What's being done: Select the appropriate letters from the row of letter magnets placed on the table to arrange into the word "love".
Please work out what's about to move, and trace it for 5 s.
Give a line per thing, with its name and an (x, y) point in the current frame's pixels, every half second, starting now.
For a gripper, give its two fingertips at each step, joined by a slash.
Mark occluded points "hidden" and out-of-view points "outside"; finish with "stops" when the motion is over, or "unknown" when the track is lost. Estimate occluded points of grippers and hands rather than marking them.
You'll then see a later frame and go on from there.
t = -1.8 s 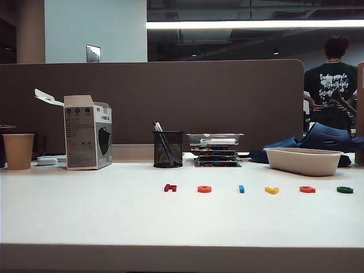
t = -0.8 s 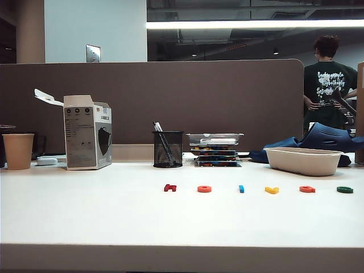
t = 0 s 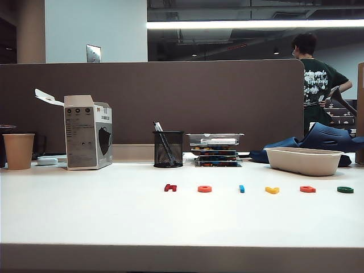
blue letter l magnet: (242, 189) (242, 189) (242, 189) (242, 189) (242, 189) (242, 189) (245, 189) (223, 196) (205, 202) (190, 206) (183, 208)
robot's right gripper: outside outside outside (285, 54)/(302, 58) (234, 144)/(251, 145) (233, 183)/(251, 183) (239, 189)/(247, 189) (231, 196)/(235, 196) (176, 210)/(181, 210) (172, 206)/(196, 209) (182, 157)/(202, 162)

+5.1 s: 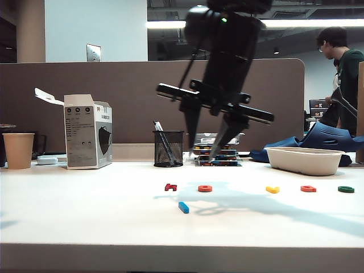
orange letter o magnet: (205, 189) (205, 189) (205, 189) (205, 189) (209, 191) (215, 195) (222, 204) (230, 208) stops
robot's right gripper: (189, 155)/(208, 160) (193, 168)/(210, 170) (208, 176)/(210, 177) (206, 177)/(209, 177) (204, 185)/(207, 185) (210, 194)/(212, 194) (221, 205)/(224, 205) (231, 194)/(234, 195) (216, 147)/(219, 148) (288, 122)/(304, 123) (265, 139)/(284, 142)

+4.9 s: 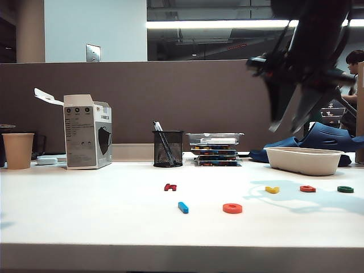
yellow letter v magnet: (272, 190) (272, 190) (272, 190) (272, 190) (272, 190) (274, 190) (276, 190) (277, 190) (279, 192) (279, 197) (269, 203)
robot's right gripper: (273, 128)/(292, 131) (260, 183)/(276, 184) (252, 175)/(267, 176) (256, 177)/(271, 177) (258, 185)/(271, 185) (261, 189)/(273, 188) (264, 189)/(272, 189) (270, 190)/(272, 190) (270, 190)/(273, 190) (273, 194)/(276, 194) (265, 201)/(268, 202)

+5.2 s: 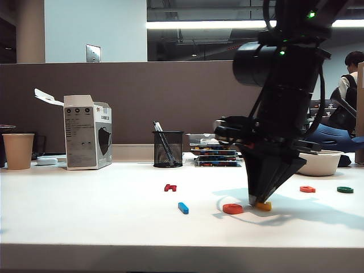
yellow letter v magnet: (263, 205) (278, 209) (281, 209) stops
robot's right gripper: (256, 204)/(259, 204) (271, 208)/(274, 208) (270, 208)/(279, 208) (250, 177)/(259, 177) (300, 137)/(315, 133) (329, 146)/(356, 145) (325, 174)/(352, 173) (329, 179)/(355, 179) (333, 188)/(357, 189) (336, 189)/(356, 189) (337, 189)/(354, 189)

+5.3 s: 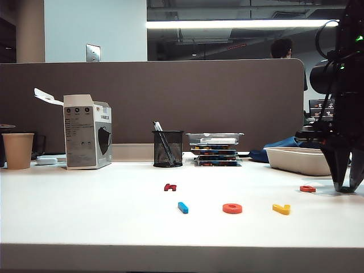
green letter e magnet: (345, 189) (345, 189) (345, 189) (344, 167) (356, 177) (350, 196) (335, 207) (337, 209) stops
robot's right gripper: (339, 189)/(352, 189) (339, 189)/(353, 189) (339, 189)/(353, 189) (336, 172)/(350, 173) (360, 167)/outside (324, 188)/(342, 191) (326, 205)/(344, 208) (322, 206)/(354, 212) (306, 172)/(338, 179) (359, 97)/(361, 97) outside

